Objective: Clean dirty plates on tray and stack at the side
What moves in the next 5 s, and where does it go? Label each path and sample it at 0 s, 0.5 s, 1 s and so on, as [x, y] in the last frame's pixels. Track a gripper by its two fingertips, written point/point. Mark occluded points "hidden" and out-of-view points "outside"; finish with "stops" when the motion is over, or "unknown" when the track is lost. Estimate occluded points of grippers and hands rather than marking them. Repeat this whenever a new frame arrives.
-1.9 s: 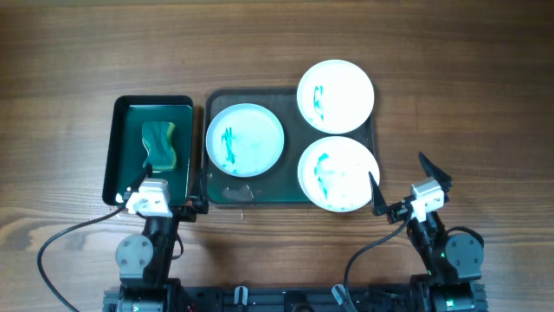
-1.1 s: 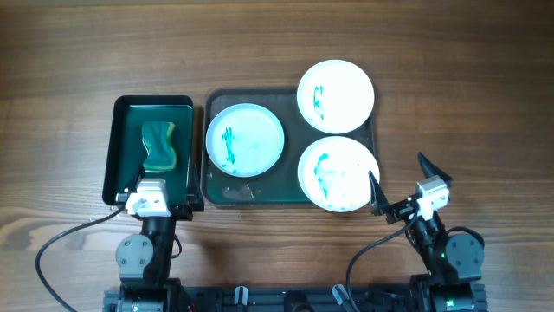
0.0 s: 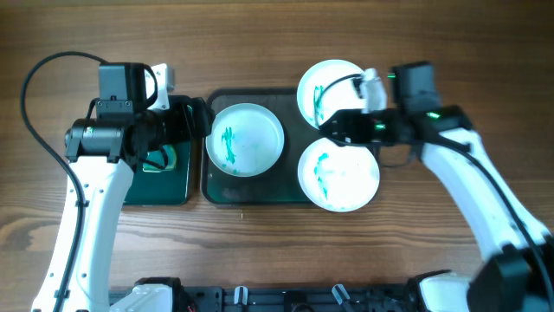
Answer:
green and yellow sponge: [159, 146] [159, 146] [159, 147] [158, 147] [157, 144] [214, 146] [252, 148] [248, 146] [249, 146] [264, 145] [244, 145]
pale blue plate: [245, 140] [245, 140] [244, 143] [244, 145] [243, 145] [247, 142] [252, 138] [254, 136] [256, 136] [258, 135] [252, 140]
robot's left gripper: [169, 124]/[211, 116] [147, 143]/[187, 124] [140, 157]/[176, 142] [153, 149]/[175, 144] [156, 141]/[156, 141] [228, 144]/[228, 144] [251, 143]/[251, 143] [233, 148]/[233, 148] [235, 135]/[235, 135] [268, 141]/[269, 141] [239, 148]/[240, 148]
robot's right gripper: [322, 129]/[345, 127] [276, 140]/[290, 139] [279, 139]/[280, 139] [279, 139]/[279, 139] [278, 138]/[278, 138] [284, 141]/[284, 141] [289, 139]/[289, 139] [288, 141]/[288, 141] [293, 139]/[293, 139] [292, 140]/[292, 140] [288, 144]/[288, 144]

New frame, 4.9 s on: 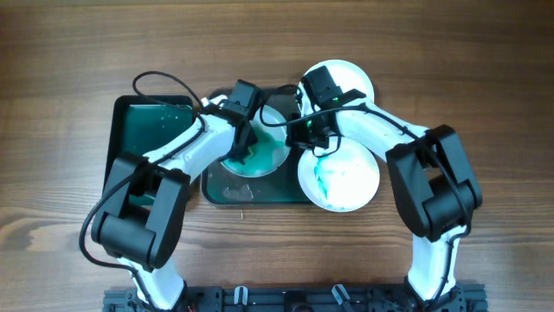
green and yellow sponge: [243, 146] [248, 141] [266, 147] [252, 150] [243, 144] [204, 129] [186, 128] [194, 128] [215, 126] [235, 124] [239, 124]
pale blue plate: [252, 140] [255, 138] [254, 141] [253, 140] [253, 139] [255, 131] [264, 113] [296, 110] [356, 124] [416, 138] [428, 142]
robot's left gripper: [232, 146]/[232, 146] [260, 136]/[260, 136] [268, 151]/[268, 151] [244, 146]/[244, 146] [266, 149]/[266, 149] [196, 124]/[197, 124] [183, 121]/[184, 121] [183, 121]/[184, 121] [190, 121]/[191, 121] [238, 118]/[238, 118] [239, 116]/[239, 116]
robot's right gripper: [288, 143]/[288, 143] [289, 142]/[290, 142] [288, 144]/[288, 144] [288, 143]/[288, 143] [288, 142]/[288, 142] [290, 140]/[290, 140] [302, 109]/[302, 109] [297, 106]/[297, 106] [345, 97]/[345, 97] [464, 152]/[464, 153] [397, 153]/[411, 162]

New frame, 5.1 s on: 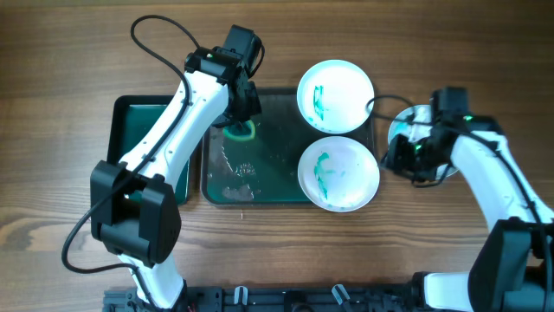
green and yellow sponge: [239, 124] [239, 124] [239, 124] [239, 124] [238, 132] [240, 151] [264, 145] [274, 146] [267, 133] [270, 154] [252, 146]
white plate: [338, 173] [338, 173] [301, 164] [268, 158] [251, 155] [253, 148] [255, 143] [255, 145] [255, 146] [252, 151] [256, 151]
robot's left gripper: [239, 116]/[239, 116] [239, 116]/[239, 116] [239, 116]/[239, 116] [239, 116]/[239, 116] [238, 119]/[239, 119] [238, 154]/[239, 154] [281, 144]/[281, 144] [250, 158]/[250, 157] [267, 128]/[267, 128] [252, 172]/[253, 172] [230, 147]/[230, 147]
robot's right gripper: [381, 165]/[395, 171] [372, 185]/[382, 187] [367, 192]/[368, 192] [299, 162]/[300, 162] [285, 153]/[293, 154] [291, 149]/[291, 150] [294, 149]/[294, 149] [290, 152]/[290, 152] stops

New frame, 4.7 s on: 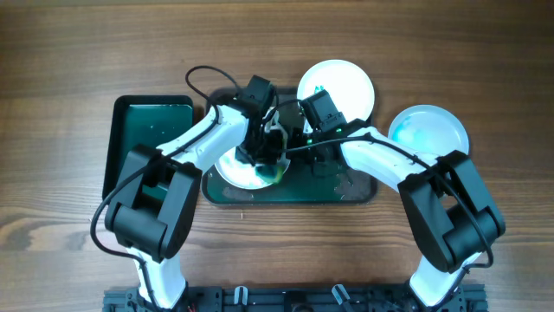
green and yellow sponge: [271, 162] [239, 135] [223, 122] [222, 120] [223, 120] [223, 120] stops
white plate: [251, 153] [259, 151] [262, 150] [276, 145] [293, 121] [297, 131] [407, 128] [433, 131] [431, 136] [429, 140] [429, 140]
white plate: [336, 96] [336, 96] [336, 96] [336, 96] [336, 96] [336, 96] [336, 96] [324, 111] [309, 129] [297, 144] [286, 146]
robot's left gripper: [274, 162]/[274, 162] [219, 151]/[219, 151] [219, 111]/[219, 111] [219, 111]/[219, 111] [222, 111]/[222, 111] [223, 112]/[223, 112] [223, 111]/[223, 110] [223, 109]/[224, 109] [224, 109]/[224, 109] [225, 109]/[225, 109] [227, 112]/[227, 112]
robot's right gripper: [289, 152]/[289, 152] [288, 153]/[288, 153] [300, 151]/[302, 151] [303, 158]/[303, 158] [331, 120]/[332, 120] [320, 131]/[321, 131] [467, 137]/[467, 137] [445, 124]/[465, 142] [357, 123]/[367, 128] [322, 147]/[345, 147] [321, 145]/[322, 145]

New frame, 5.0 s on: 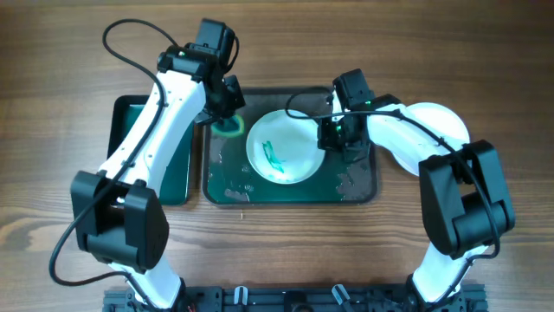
green and yellow sponge: [228, 121] [262, 146] [278, 142] [279, 137] [289, 140] [264, 135] [224, 122] [216, 119] [216, 119] [217, 115] [206, 118]
white plate: [286, 146] [276, 137] [276, 136] [275, 136] [275, 137] [274, 137] [293, 132] [308, 116] [308, 104] [414, 104] [431, 140]
large dark tray: [290, 146] [290, 146] [290, 146] [290, 146] [290, 146] [290, 146] [298, 149] stops
robot's left gripper: [227, 112]/[227, 112] [262, 143]/[262, 143] [259, 145]/[259, 145] [282, 131]/[282, 131] [288, 143]/[289, 143] [250, 132]/[250, 132] [217, 110]/[217, 110] [216, 110]/[216, 110] [216, 110]/[216, 110] [217, 107]/[217, 107] [205, 108]/[205, 108]
robot's right gripper: [321, 145]/[322, 145] [310, 147]/[310, 147] [310, 147]/[310, 147] [310, 147]/[310, 147] [309, 147]/[310, 148] [309, 147]/[309, 147] [331, 142]/[331, 142] [350, 125]/[350, 125] [340, 116]/[340, 116] [455, 123]/[455, 124] [461, 160]/[467, 166]

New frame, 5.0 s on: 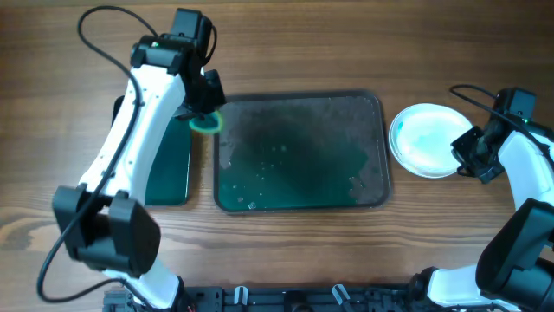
green and yellow sponge: [206, 118] [151, 134] [155, 144] [158, 152] stops
large dark tray: [302, 151] [302, 151] [302, 151] [301, 151] [297, 151] [292, 151] [286, 152] stops
robot's left gripper: [205, 108]/[205, 108] [152, 125]/[152, 125] [134, 151]/[159, 144] [123, 124]/[166, 110] stops
robot's right gripper: [461, 160]/[467, 166] [412, 121]/[438, 135] [377, 140]/[405, 145] [395, 166]/[399, 167] [395, 172]/[398, 172] [383, 178]/[384, 179] [375, 180]/[386, 182] [371, 116]/[415, 123] [371, 69]/[419, 59] [385, 158]/[435, 144] [379, 167]/[424, 155]

